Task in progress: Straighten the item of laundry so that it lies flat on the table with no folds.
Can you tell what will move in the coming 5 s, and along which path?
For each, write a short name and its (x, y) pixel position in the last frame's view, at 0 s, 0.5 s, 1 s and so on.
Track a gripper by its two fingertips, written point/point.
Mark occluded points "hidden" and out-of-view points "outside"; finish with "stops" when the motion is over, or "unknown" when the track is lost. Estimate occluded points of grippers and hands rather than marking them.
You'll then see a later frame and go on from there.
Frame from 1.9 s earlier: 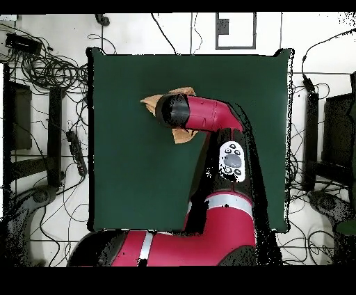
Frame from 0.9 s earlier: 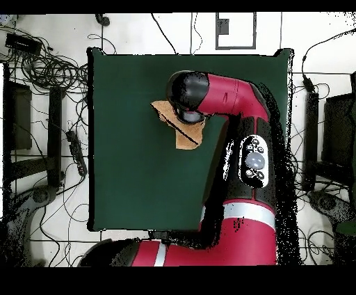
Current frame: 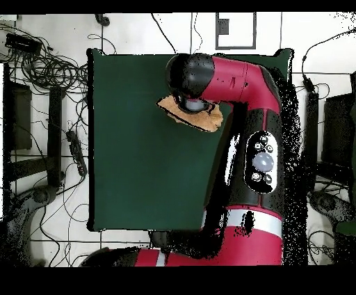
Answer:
tan towel: (192, 110) (194, 107) (195, 106) (196, 104) (197, 103) (198, 107) (194, 114) (187, 121) (172, 133) (160, 141) (159, 146)
gripper: (198, 100)/(198, 100) (197, 97)/(198, 97) (199, 94)/(199, 94) (200, 93)/(200, 93) (199, 93)/(200, 93) (192, 110)/(192, 110) (179, 125)/(179, 125) (172, 132)/(172, 132) (154, 140)/(154, 141) (141, 139)/(150, 145) (156, 134)/(166, 141)

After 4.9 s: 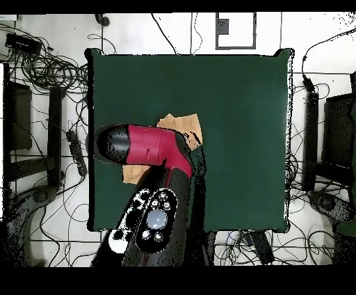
gripper: (148, 137)/(158, 143) (172, 125)/(182, 133) (193, 109)/(202, 117) (194, 106)/(203, 112) (192, 105)/(201, 111) (192, 105)/(201, 111) (193, 102)/(202, 108) (202, 104)/(211, 111) (208, 117)/(217, 123) (205, 123)/(214, 129) (200, 126)/(209, 131)

